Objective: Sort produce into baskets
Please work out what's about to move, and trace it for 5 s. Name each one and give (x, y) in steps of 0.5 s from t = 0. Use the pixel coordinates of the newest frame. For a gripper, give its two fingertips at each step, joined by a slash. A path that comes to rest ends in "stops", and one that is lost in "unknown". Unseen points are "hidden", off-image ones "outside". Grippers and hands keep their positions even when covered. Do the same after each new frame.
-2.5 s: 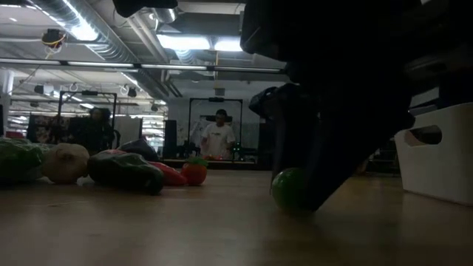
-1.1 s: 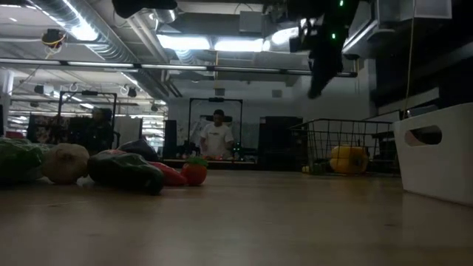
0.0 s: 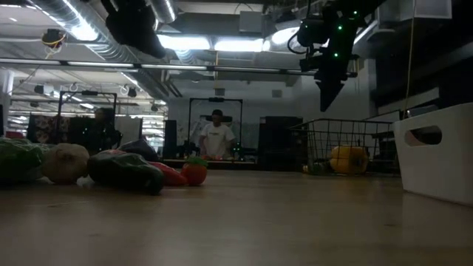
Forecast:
dark green cucumber: (126, 173) (123, 173) (115, 173) (120, 171) (119, 171) (117, 171) (121, 168) (172, 138) (304, 62) (366, 57) (393, 98)
white garlic bulb: (65, 163) (62, 163) (48, 163) (34, 164) (16, 164) (7, 164) stops
robot's left gripper: (163, 54)/(141, 7) (139, 129)/(91, 129) (137, 165)/(103, 178) (148, 164)/(131, 172) (153, 163)/(145, 166) (156, 162)/(139, 169) (153, 180)/(139, 187) (201, 151)/(197, 152) (329, 24)/(337, 10) (400, 5)/outside (422, 50)/(438, 38)
robot's right gripper: (324, 110)/(328, 108) (324, 110)/(328, 108) (323, 110)/(327, 108) (331, 98)/(334, 101) (347, 59)/(350, 65) (347, 57)/(350, 63) stops

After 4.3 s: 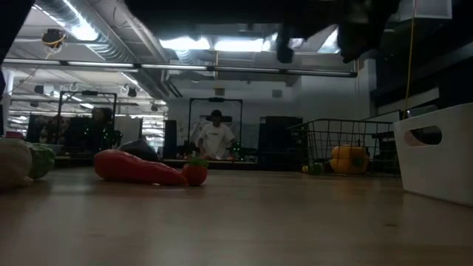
dark green cucumber: (355, 41) (382, 82) (410, 123) (418, 136) (428, 150) stops
robot's left gripper: (364, 1)/outside (424, 27)/(440, 12) (418, 71)/(433, 61) (419, 75)/(434, 66) (415, 77)/(440, 63) (408, 39)/(434, 24) (252, 30)/(249, 20) (168, 90)/(154, 83) (152, 145)/(135, 144) (151, 164)/(133, 164) (148, 174)/(135, 175)
robot's right gripper: (345, 54)/(347, 61) (345, 54)/(347, 61) (345, 54)/(348, 61) (345, 54)/(347, 61) (345, 54)/(347, 61) (349, 53)/(351, 60) (332, 29)/(331, 39) (321, 15)/(318, 27) (320, 27)/(317, 38) (305, 63)/(303, 74) (311, 81)/(309, 91)

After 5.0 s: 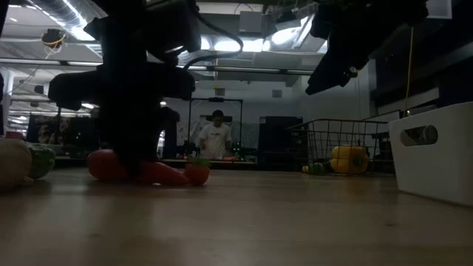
orange-red carrot: (135, 168) (135, 166) (190, 132) (245, 98) (256, 87) (267, 76) (272, 72) (285, 73) (347, 74) (410, 75) (452, 85)
robot's left gripper: (148, 174)/(135, 175) (149, 172)/(141, 172) (191, 137)/(186, 133) (257, 97)/(258, 90) (280, 75)/(282, 67) (285, 66)/(288, 57) (286, 65)/(289, 56) (286, 65)/(289, 56) (284, 70)/(291, 52) stops
robot's right gripper: (311, 81)/(309, 91) (311, 81)/(309, 91) (318, 73)/(313, 87) (313, 41)/(302, 59) (307, 35)/(295, 52) (303, 40)/(293, 56) (300, 40)/(292, 53) (298, 43)/(294, 50) (317, 35)/(313, 43) (391, 20)/(384, 31) outside/(458, 57)

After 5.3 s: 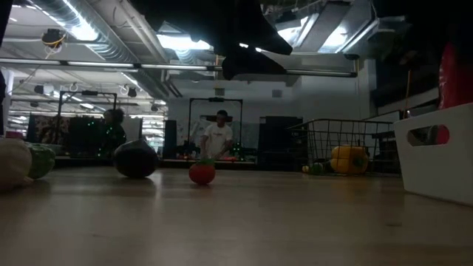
orange-red carrot: (457, 99) (457, 101) (452, 103) (452, 103) (453, 101) (436, 93) (376, 78) (352, 101) (338, 134) (334, 147) (339, 147)
robot's left gripper: (284, 70)/(291, 52) (283, 71)/(291, 53) (282, 73)/(290, 56) (278, 80)/(285, 63) stops
robot's right gripper: outside/(458, 71) outside/(458, 73) outside/(439, 84) outside/(438, 84) (468, 64)/(449, 77) (448, 47)/(440, 54) (382, 41)/(379, 42) (354, 75)/(354, 75) (342, 111)/(342, 112) (352, 108)/(351, 108) (393, 66)/(386, 79)

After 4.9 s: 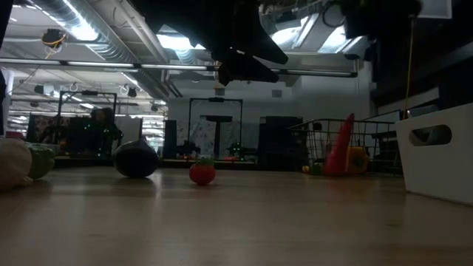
dark green cucumber: hidden hidden hidden hidden hidden hidden hidden (357, 72) (358, 94) (359, 117) (361, 141)
orange-red carrot: (339, 147) (338, 147) (338, 147) (338, 147) (338, 147) (338, 147) (338, 147) (338, 147) (334, 147) (330, 147) (329, 147)
robot's right gripper: (382, 71)/(377, 82) (452, 79)/(430, 96) outside/(448, 103) outside/(447, 125) outside/(450, 132) (464, 120)/(454, 122) (449, 74)/(439, 77) (381, 58)/(378, 56) (372, 78)/(371, 76) (375, 102)/(374, 101) (374, 112)/(373, 111)

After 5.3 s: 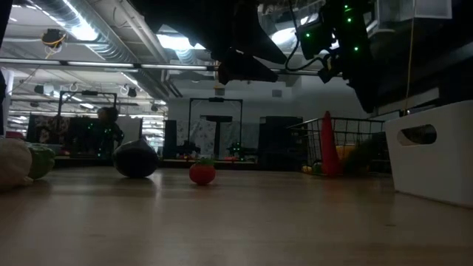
dark green cucumber: (362, 156) (364, 160) (366, 164) stops
green leafy vegetable: (16, 160) (16, 160) (16, 160) (17, 160) (17, 161) (18, 161) (33, 134) (51, 99) (69, 65) (234, 7) (265, 50)
robot's left gripper: (278, 78)/(285, 62) (228, 74)/(230, 60) (129, 100)/(133, 90) (30, 101)/(54, 103) outside/(29, 142) outside/(32, 165) (5, 166)/(32, 166) (23, 152)/(45, 150) (81, 88)/(100, 71) (234, 16)/outside (262, 54)/(270, 41)
robot's right gripper: (372, 113)/(370, 111) (371, 113)/(369, 111) (371, 113)/(369, 111) (371, 113)/(369, 111) (371, 113)/(369, 111) (371, 113)/(369, 111) (371, 111)/(369, 108) (361, 88)/(361, 87) (359, 75)/(360, 78) (336, 53)/(334, 60) (311, 31)/(310, 40)

